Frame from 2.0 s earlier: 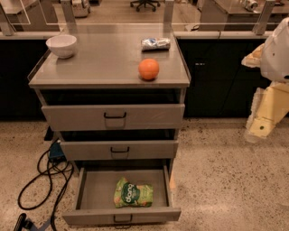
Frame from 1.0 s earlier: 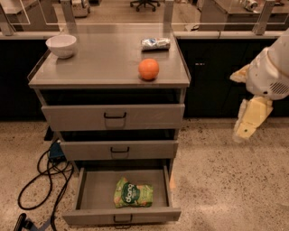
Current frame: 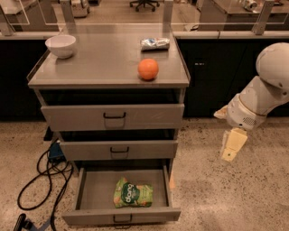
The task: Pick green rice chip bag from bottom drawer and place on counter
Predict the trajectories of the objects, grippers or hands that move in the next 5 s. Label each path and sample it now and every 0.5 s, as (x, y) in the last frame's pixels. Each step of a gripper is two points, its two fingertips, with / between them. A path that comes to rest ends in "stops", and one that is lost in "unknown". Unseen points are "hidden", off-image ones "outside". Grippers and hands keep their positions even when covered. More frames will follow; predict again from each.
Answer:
robot gripper: (225, 160)/(214, 115) (221, 172)/(217, 123) (201, 199)/(206, 150) (178, 215)/(180, 179) (154, 229)/(155, 209) (157, 229)/(162, 212) (157, 229)/(171, 217) (155, 229)/(177, 219) (144, 221)/(175, 196) (137, 209)/(172, 177) (136, 205)/(172, 176)

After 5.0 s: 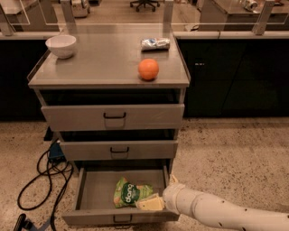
robot gripper: (136, 205)/(172, 176) (135, 215)/(170, 186) (138, 227)/(169, 208) (140, 229)/(166, 219) (132, 224)/(161, 206) (124, 216)/(157, 192) (125, 212)/(157, 189) (119, 191)/(151, 174) (117, 181)/(149, 166) (118, 182)/(149, 167) (117, 179)/(147, 166)

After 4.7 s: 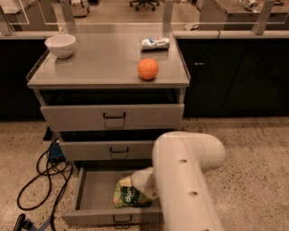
robot gripper: (119, 183)/(149, 168) (117, 177)/(146, 165) (116, 174)/(146, 165) (118, 174)/(147, 166) (118, 174)/(149, 167) (121, 176)/(150, 166) (122, 177)/(150, 166) (123, 178)/(150, 166) (123, 180)/(149, 166) (123, 183)/(148, 165) (122, 182)/(145, 163)

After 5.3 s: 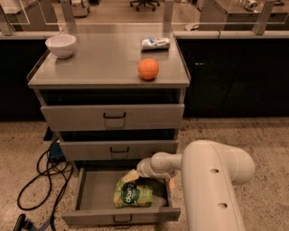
robot gripper: (122, 180)/(144, 162) (126, 193)/(146, 170) (128, 197)/(148, 172) (132, 210)/(154, 187) (134, 215)/(156, 192) (127, 211)/(148, 186) (121, 205)/(143, 180) (124, 206)/(145, 182) (126, 208)/(147, 186) (122, 197)/(143, 182) (122, 194)/(142, 181)

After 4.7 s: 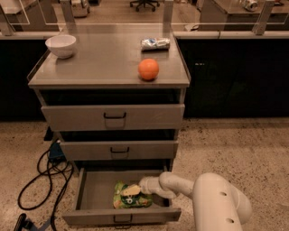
green rice chip bag: (132, 196) (132, 196) (131, 196) (131, 196) (128, 196) (126, 197) (126, 197) (127, 195) (130, 189) (126, 184) (122, 178)
robot gripper: (121, 193)/(142, 180) (122, 195)/(142, 182) (123, 196)/(142, 183) (124, 198)/(142, 185) (122, 201)/(141, 187) (121, 203)/(138, 188) (122, 201)/(134, 189) (124, 197)/(132, 187) (128, 190)/(136, 181) (124, 184)/(133, 175) (120, 178)/(129, 168)

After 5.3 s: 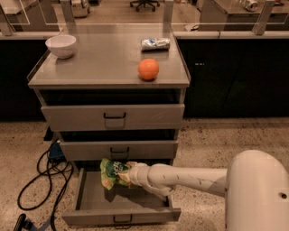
green rice chip bag: (120, 174) (121, 170) (123, 166) (128, 165) (140, 162) (154, 158) (154, 155) (150, 148) (142, 130) (139, 106) (139, 97)
robot gripper: (118, 174)/(127, 164) (120, 170)/(129, 159) (121, 166)/(131, 155) (126, 165)/(135, 154) (138, 161)/(149, 151) (152, 157)/(163, 147) (153, 155)/(164, 144) (148, 148)/(160, 136) (141, 131)/(153, 117) (140, 108)/(154, 92) (140, 101)/(155, 84)

